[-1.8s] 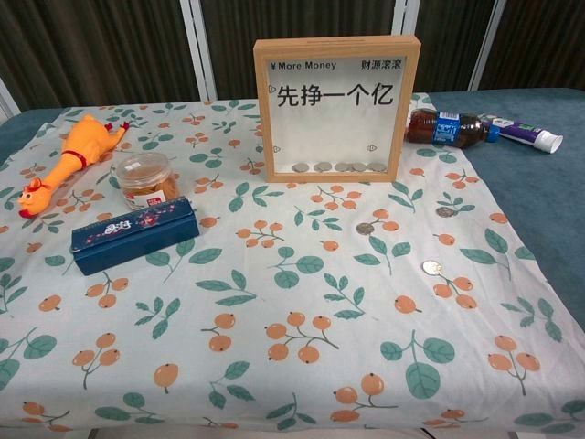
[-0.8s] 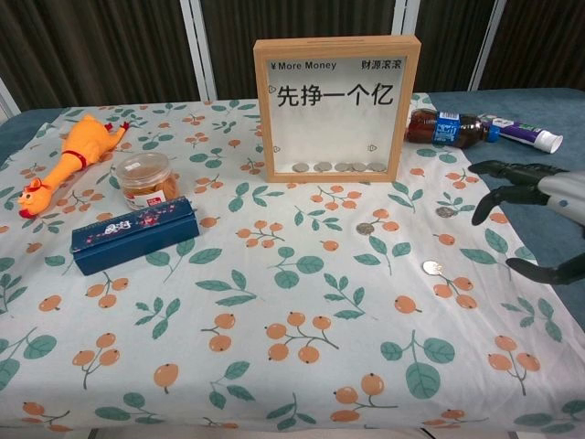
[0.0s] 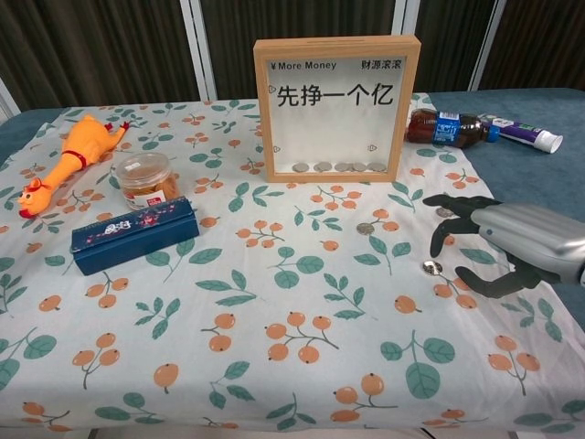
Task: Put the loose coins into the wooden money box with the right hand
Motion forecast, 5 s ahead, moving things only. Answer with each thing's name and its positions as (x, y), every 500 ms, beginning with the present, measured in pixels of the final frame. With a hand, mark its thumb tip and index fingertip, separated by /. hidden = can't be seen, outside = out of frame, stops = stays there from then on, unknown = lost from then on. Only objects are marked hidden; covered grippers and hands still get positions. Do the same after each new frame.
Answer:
shiny silver coin: (432, 268) (432, 268) (432, 268) (434, 268) (437, 269) (440, 260) (437, 181) hidden hidden (353, 32) (351, 36)
right robot hand: (457, 270)/(433, 255) (452, 277)/(430, 259) (447, 284)/(428, 263) (440, 280)/(427, 265) (434, 276)/(430, 268) (433, 263)/(433, 259) (430, 185)/(432, 179) outside outside (350, 38)/(350, 30) (349, 40)/(349, 32)

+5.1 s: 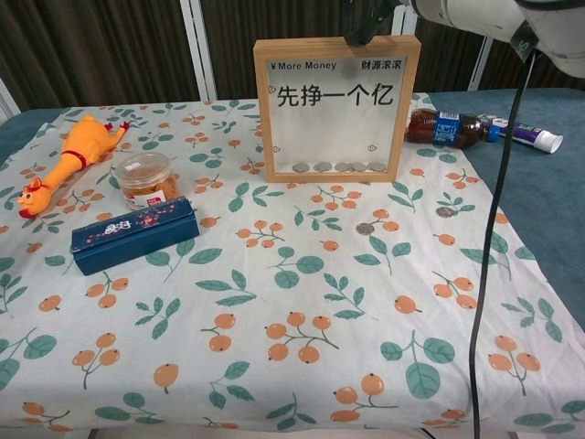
shiny silver coin: (351, 37) (344, 118) (339, 166) stops
right robot hand: (349, 40)/(348, 33) (356, 18)/(351, 12) (401, 70)/(386, 54) (437, 194)/(416, 165) (389, 235)/(375, 213) (375, 238)/(364, 220) (373, 239)/(363, 225) (369, 237)/(361, 228) (365, 235)/(360, 228) (361, 232)/(360, 227) (357, 226)/(359, 221)

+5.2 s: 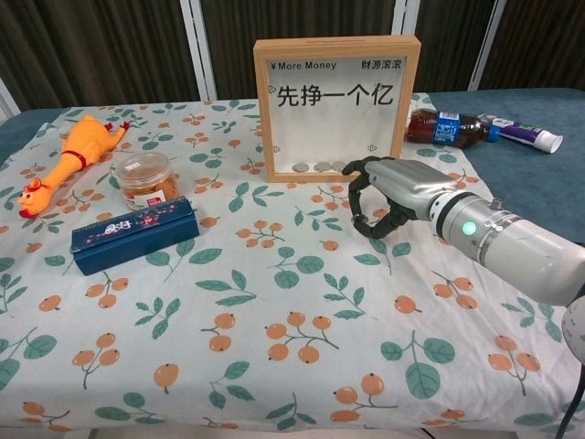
silver coin: (360, 219) (339, 145) hidden hidden (370, 24) (368, 31) (362, 36) (359, 35) (356, 78) (353, 151) (352, 166)
right robot hand: (356, 223)/(357, 218) (333, 149)/(335, 143) outside outside (367, 31)/(368, 20) (365, 38)/(366, 27) (361, 39)/(360, 29) (359, 40)/(357, 28) (358, 32)/(355, 18) (359, 17)/(353, 3) (469, 111)/(452, 53)

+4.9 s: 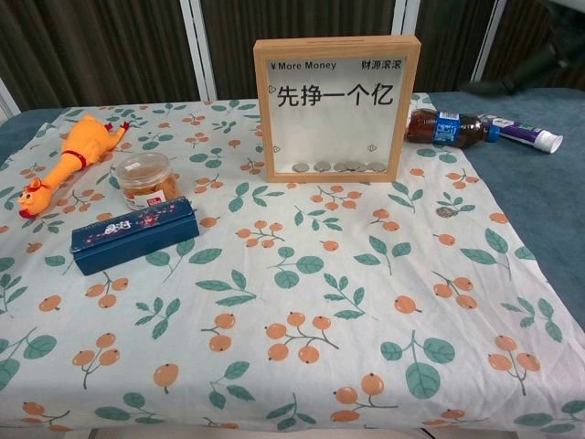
silver coin: (445, 212) (445, 212) (445, 212) (445, 212) (445, 212) (445, 212) (445, 212) (445, 212) (446, 211) (445, 207) (444, 200)
right robot hand: (461, 88)/(443, 23) (503, 202)/(488, 172) (481, 226)/(476, 207) (462, 223)/(458, 205) (453, 221)/(448, 207) (451, 219)/(444, 208) (449, 218)/(443, 209) (447, 217)/(441, 209) (444, 214)/(439, 209) (440, 210)/(440, 205) (437, 203)/(438, 198)

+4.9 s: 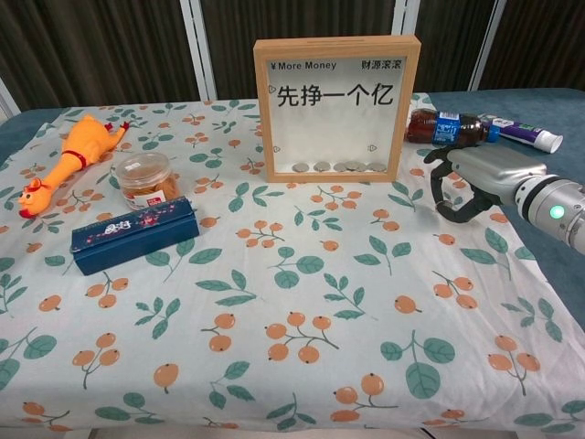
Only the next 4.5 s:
silver coin: (444, 204) (441, 186) (423, 56) hidden hidden (358, 29) (347, 84) (327, 161) (322, 166) (322, 166)
right robot hand: (438, 207)/(439, 202) (435, 187)/(436, 183) (416, 60)/(418, 53) outside outside (355, 34)/(355, 24) (357, 38)/(352, 20) (398, 30)/(385, 6) (455, 22)/(439, 0) outside

